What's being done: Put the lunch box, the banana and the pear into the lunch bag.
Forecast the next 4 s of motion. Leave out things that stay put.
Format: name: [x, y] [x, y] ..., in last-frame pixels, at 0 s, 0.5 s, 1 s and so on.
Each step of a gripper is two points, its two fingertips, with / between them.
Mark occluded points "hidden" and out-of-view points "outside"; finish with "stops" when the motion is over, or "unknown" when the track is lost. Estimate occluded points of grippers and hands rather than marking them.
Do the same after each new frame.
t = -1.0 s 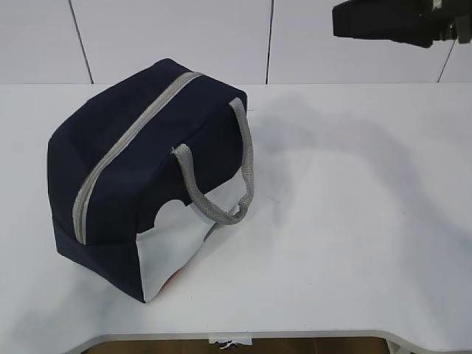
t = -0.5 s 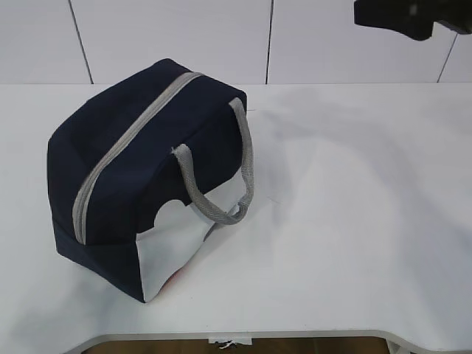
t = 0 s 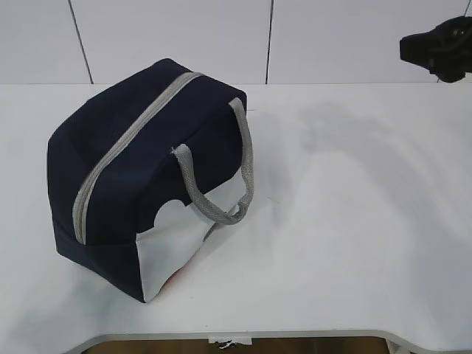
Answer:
robot's right gripper: [405, 44]/[438, 33] [470, 19]/outside outside outside outside stops

